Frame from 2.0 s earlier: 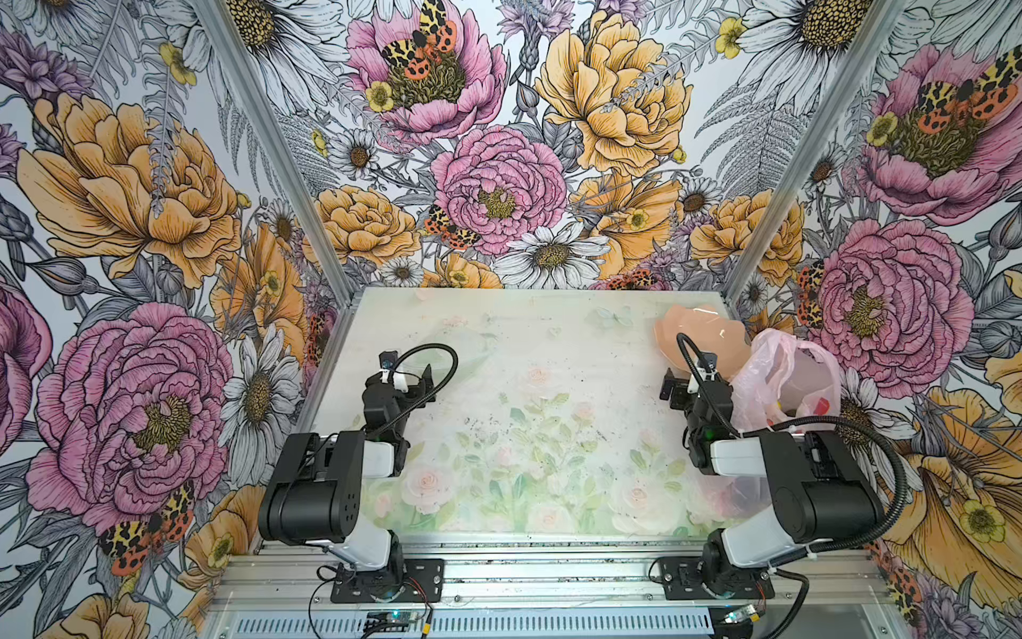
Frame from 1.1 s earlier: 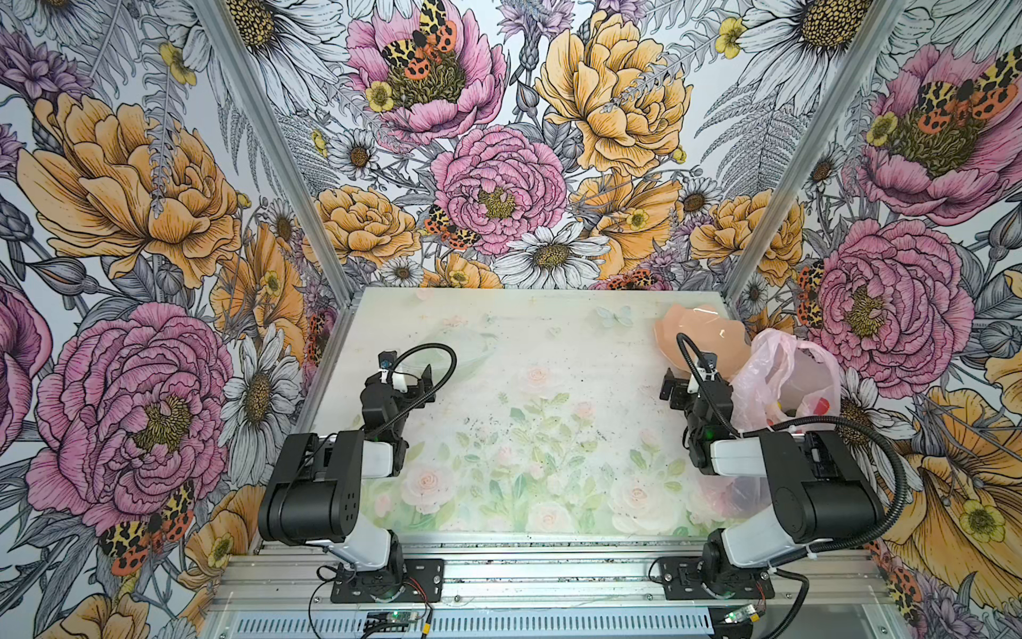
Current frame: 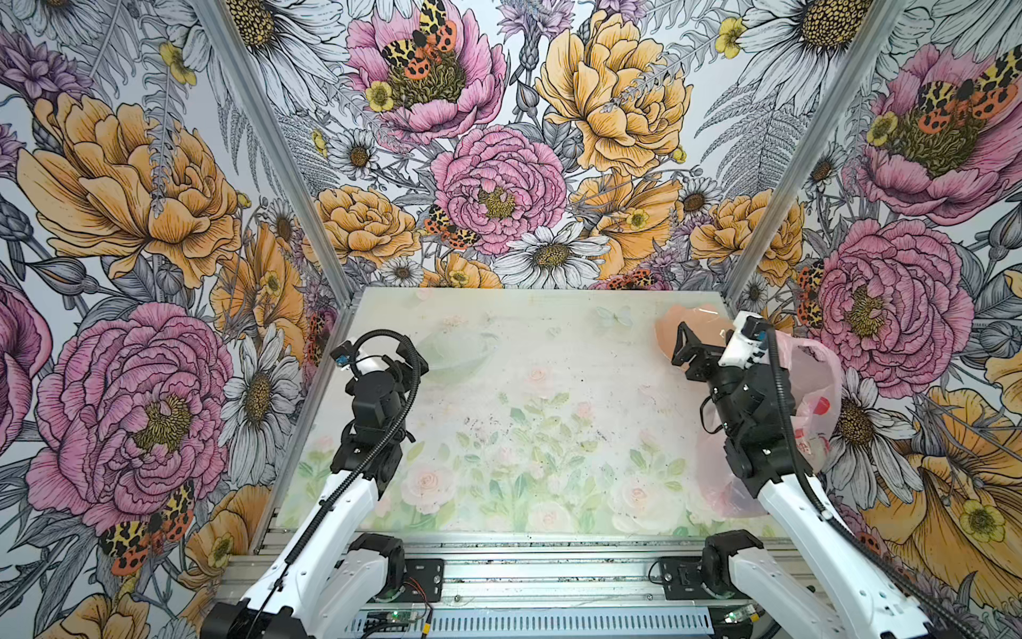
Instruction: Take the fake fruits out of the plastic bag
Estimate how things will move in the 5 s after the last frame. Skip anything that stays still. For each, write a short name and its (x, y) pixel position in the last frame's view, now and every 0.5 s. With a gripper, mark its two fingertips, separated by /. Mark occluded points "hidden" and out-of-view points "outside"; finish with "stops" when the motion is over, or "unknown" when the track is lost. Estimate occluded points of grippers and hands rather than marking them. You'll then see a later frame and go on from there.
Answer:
pink plastic bag: (767, 422) (765, 423) (762, 422) (734, 414) (640, 407) (580, 402) (578, 401) (578, 401) (578, 401) (573, 395) (553, 374)
yellow banana: hidden hidden hidden hidden hidden hidden hidden (597, 391) (596, 391) (589, 385) (570, 366)
robot's left gripper: (371, 362)/(407, 339) (425, 382)/(466, 373) (422, 392)/(464, 383) (417, 391)/(458, 382) (409, 393)/(451, 382) (398, 400)/(440, 386) (410, 394)/(452, 379) (487, 326)/(535, 323) (528, 328)/(565, 326) (545, 320)/(547, 320) (486, 281)/(488, 281)
robot's right gripper: (683, 325)/(727, 333) (739, 322)/(793, 342) (735, 355)/(756, 363) (664, 362)/(665, 362) (565, 344)/(566, 344) (497, 336)/(523, 330) (554, 350)/(593, 333) (609, 341)/(643, 331) (607, 345)/(636, 336) (611, 329)/(613, 329) (626, 313)/(626, 313)

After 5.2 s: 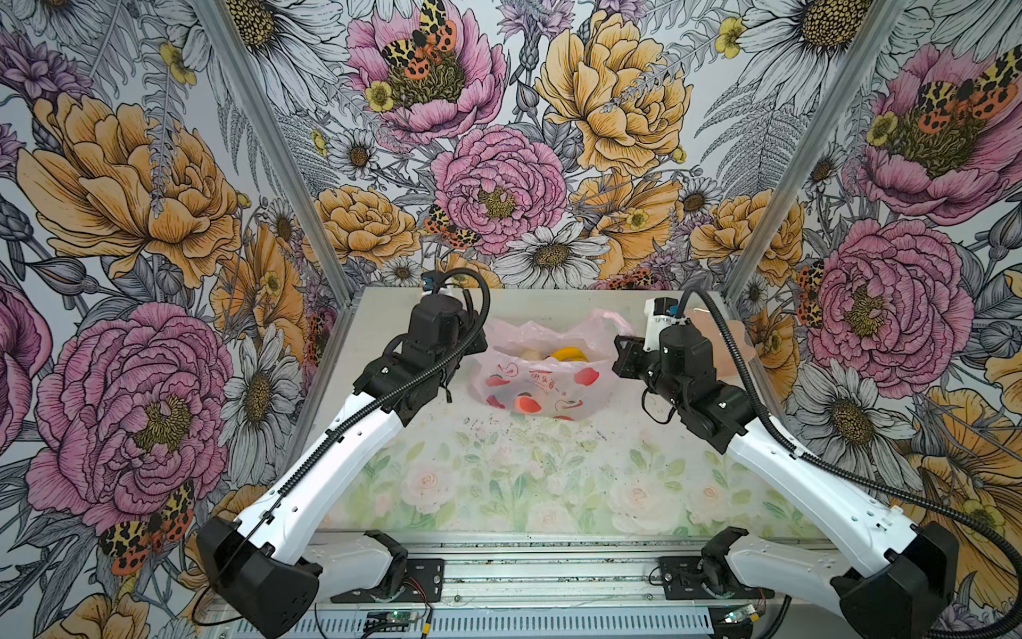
pink plastic bag: (546, 367) (532, 382) (533, 380) (533, 380) (536, 381) (535, 387) (533, 392) (530, 395) (524, 395) (516, 396) (516, 395)
yellow banana: (564, 359) (549, 375) (551, 374) (552, 372) (552, 372) (537, 377) (529, 380) stops
beige garlic bulb: (532, 355) (530, 363) (530, 362) hidden (533, 363) (515, 370) hidden hidden hidden hidden hidden
robot's left gripper: (470, 317)/(471, 317) (447, 392)/(451, 389) (412, 393)/(449, 377) (462, 348)/(510, 343) (467, 375)/(502, 373) (457, 373)/(458, 372) (466, 375)/(467, 375) (461, 372)/(462, 371) (458, 374)/(459, 374) (454, 394)/(455, 394) (452, 392)/(453, 391)
robot's right gripper: (617, 339)/(618, 339) (599, 382)/(600, 382) (597, 377)/(598, 377) (598, 372)/(599, 372) (602, 373)/(602, 373) (628, 363)/(628, 363) (596, 374)/(619, 376) (612, 379)/(645, 368) (546, 417)/(568, 402) (544, 363)/(569, 353) (546, 370)/(576, 353)

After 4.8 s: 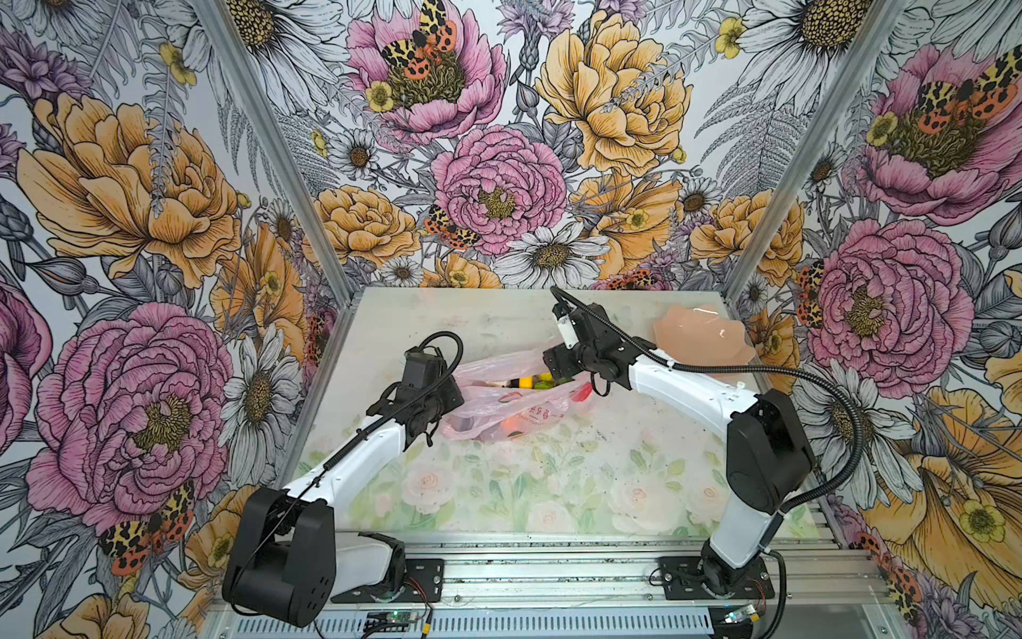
pink plastic bag: (516, 395) (518, 394) (526, 385) (528, 379) (529, 381) (534, 389) (538, 381) (539, 380) (539, 379) (538, 380) (541, 388)
yellow banana: (525, 387) (527, 385) (534, 381) (539, 377) (537, 380) (548, 380) stops
yellow lemon: (546, 379) (548, 380) (553, 380) (561, 376) (561, 380) (569, 379) stops
robot's left gripper: (452, 393)/(453, 392) (450, 389)/(450, 389) (443, 367)/(444, 367) (437, 363)/(461, 352) (430, 386)/(465, 367) (451, 415)/(452, 414) (462, 400)/(463, 400) (468, 396)/(469, 396) (478, 398)/(478, 398) (464, 404)/(464, 404) (445, 421)/(467, 409)
robot's right gripper: (545, 360)/(576, 345) (563, 367)/(568, 365) (584, 344)/(585, 344) (591, 344)/(591, 344) (584, 347)/(584, 347) (607, 339)/(607, 340) (600, 335)/(603, 340) (604, 347)/(629, 359) (586, 376)/(613, 385) (595, 379)/(596, 380) (592, 389)/(592, 389)

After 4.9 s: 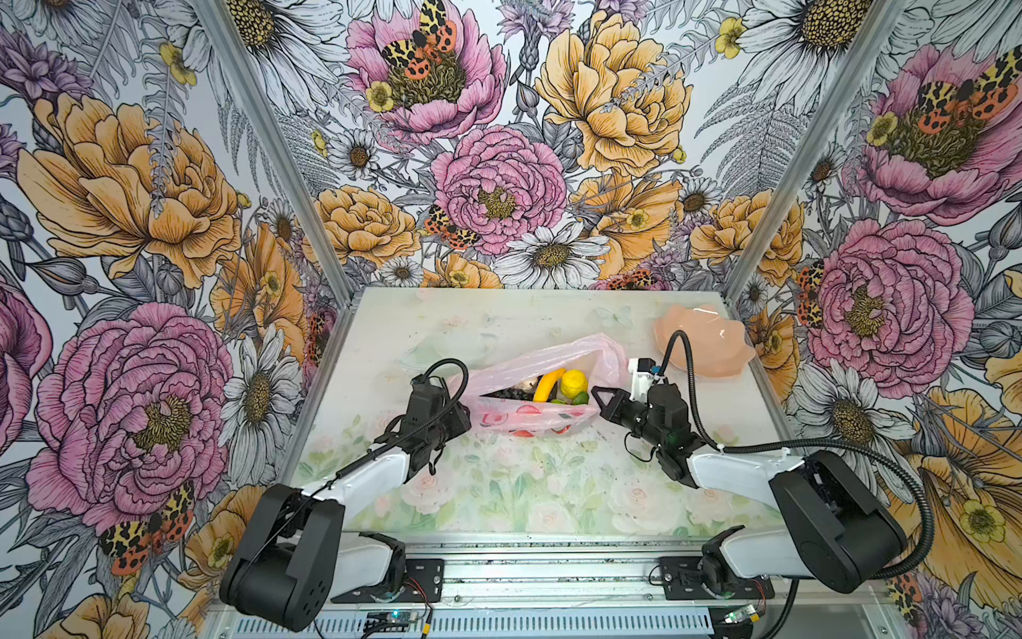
dark green avocado: (577, 399) (568, 405) (561, 418) (572, 408) hidden hidden hidden hidden hidden hidden hidden
robot's left gripper: (449, 420)/(467, 411) (436, 420)/(469, 400) (459, 409)/(490, 388) (466, 407)/(467, 407) (459, 407)/(460, 407) (453, 398)/(454, 397) (448, 398)/(449, 398) (448, 396)/(448, 395) (443, 404)/(444, 404) (456, 405)/(456, 405) (465, 405)/(466, 405)
robot's right gripper: (593, 390)/(593, 390) (580, 394)/(580, 394) (566, 413)/(567, 412) (587, 397)/(587, 397) (595, 403)/(604, 407) (597, 396)/(629, 386) (563, 386)/(583, 357) (556, 383)/(566, 358) (567, 345)/(568, 345) (563, 352)/(581, 351) (571, 371)/(604, 368)

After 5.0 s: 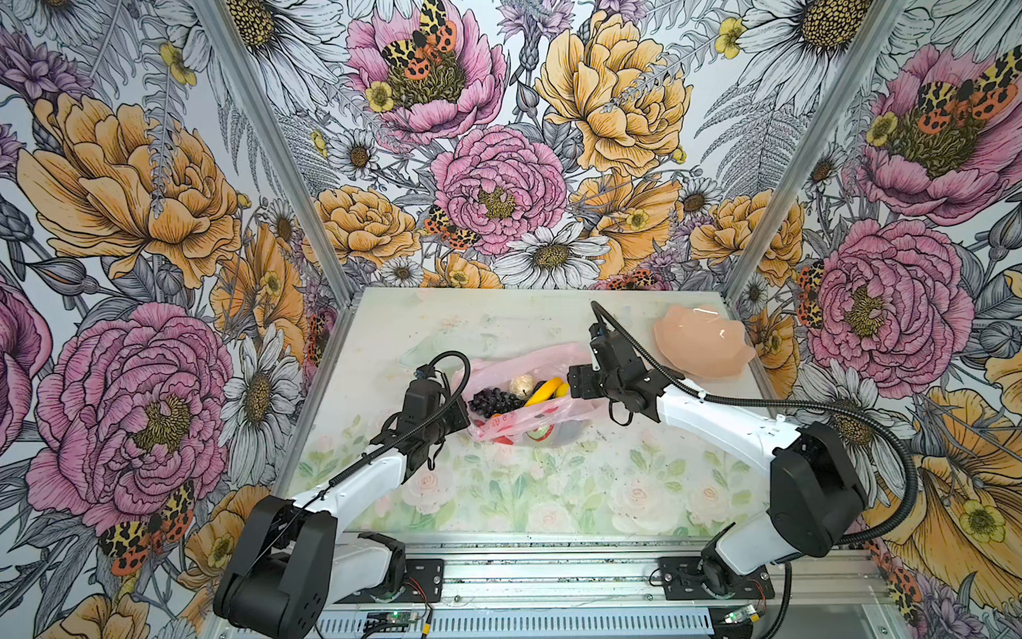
pink plastic bag: (537, 395) (534, 398) (532, 406) (532, 412) (533, 422) (529, 404) (527, 383) (526, 384) (523, 385) (509, 379) (502, 363)
yellow banana: (543, 393) (543, 395) (542, 399) (541, 404) (538, 414) (524, 401) (524, 380) (524, 380) (522, 381) (513, 381) (510, 370)
yellow lemon: (562, 390) (563, 394) (571, 400) (572, 406) (572, 412) (564, 390) (554, 374) (554, 374) (552, 374) (538, 372) (526, 363)
dark grapes: (495, 403) (496, 403) (503, 409) (506, 411) (508, 419) (505, 404) (493, 388) (493, 388) (490, 388) (476, 386) (471, 385)
beige garlic bulb: (522, 385) (522, 385) hidden hidden hidden hidden (514, 372) (513, 371) (509, 370) (493, 368) (487, 363)
green lime: hidden hidden hidden hidden (541, 431) (537, 414) (532, 401) (532, 401) (531, 400) (525, 395) (519, 390)
dark green avocado: hidden hidden (571, 419) (571, 426) (570, 436) (565, 414) (556, 395) (556, 395) (554, 393) (544, 385) (529, 379)
small orange: hidden (500, 420) hidden hidden (505, 423) (498, 414) (493, 404) (493, 404) (492, 404) (489, 403) hidden
robot's left gripper: (465, 405)/(466, 405) (457, 405)/(458, 405) (454, 419)/(455, 418) (459, 410)/(460, 410) (463, 428)/(464, 427) (453, 422)/(454, 421) (440, 411)/(470, 400) (460, 380)/(501, 384) (450, 367)/(469, 368) (434, 376)/(435, 376) (447, 346)/(448, 346)
robot's right gripper: (570, 376)/(603, 372) (595, 396)/(596, 396) (602, 428)/(603, 428) (594, 427)/(594, 427) (600, 455)/(601, 455) (605, 419)/(606, 419) (590, 386)/(591, 386) (589, 387)/(590, 387) (589, 387)/(589, 387) (563, 368)/(563, 368) (551, 347)/(552, 347)

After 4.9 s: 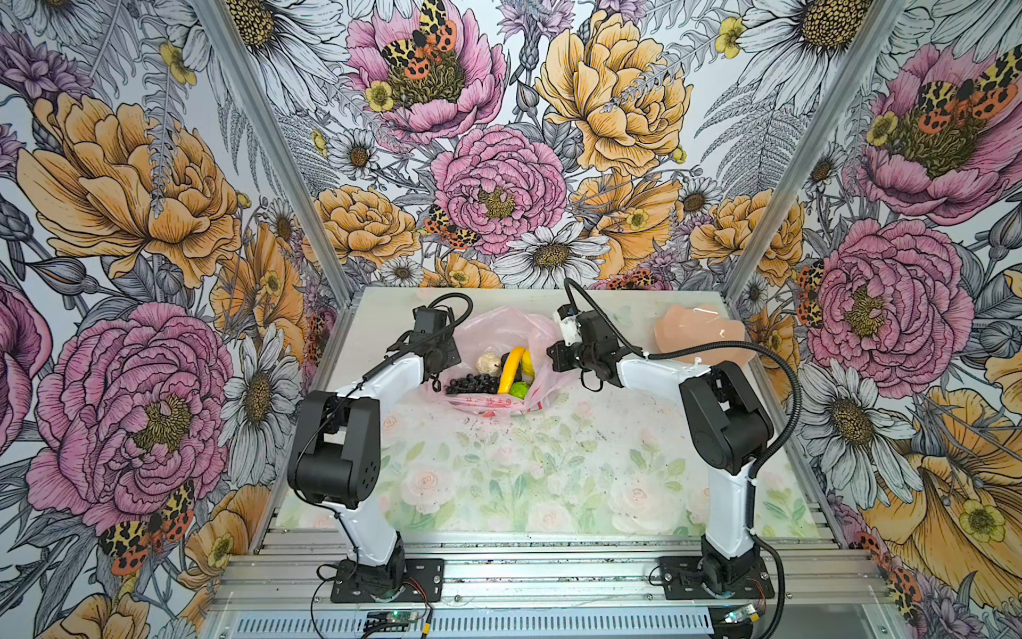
pink plastic bag: (503, 361) (500, 371) (489, 385) (488, 389) (489, 389) (495, 392) (491, 391) (484, 385) stops
yellow banana: (509, 371) (511, 369) (497, 382) (493, 387) (493, 388) (494, 390) (493, 388) (487, 378) stops
yellow lemon: (525, 363) (530, 363) (513, 370) (508, 371) (509, 371) (508, 371) (505, 367) (495, 358) stops
dark grapes: (471, 385) (471, 386) (461, 404) stops
beige garlic bulb: (487, 363) (487, 364) (469, 379) (467, 385) (469, 385) (468, 385) (464, 383) stops
green lime: (519, 390) hidden (503, 406) (507, 405) (508, 404) (511, 408) (512, 404) (508, 390) stops
dark green avocado: (529, 379) hidden (509, 393) (516, 389) (517, 388) (521, 391) (522, 386) (515, 374) stops
robot's left gripper: (443, 355)/(444, 355) (445, 371)/(446, 370) (426, 405)/(427, 405) (446, 407)/(447, 407) (448, 407)/(450, 407) (445, 407)/(446, 407) (438, 410)/(439, 409) (423, 414)/(424, 414) (433, 408)/(434, 407) stops
robot's right gripper: (549, 351)/(550, 351) (563, 354)/(563, 354) (533, 372)/(533, 372) (537, 364)/(566, 357) (511, 385)/(545, 378) (540, 407)/(557, 402) (546, 409)/(556, 407) (541, 380)/(552, 378) (585, 362)/(608, 362) (706, 366)/(727, 383) (727, 377)/(741, 396)

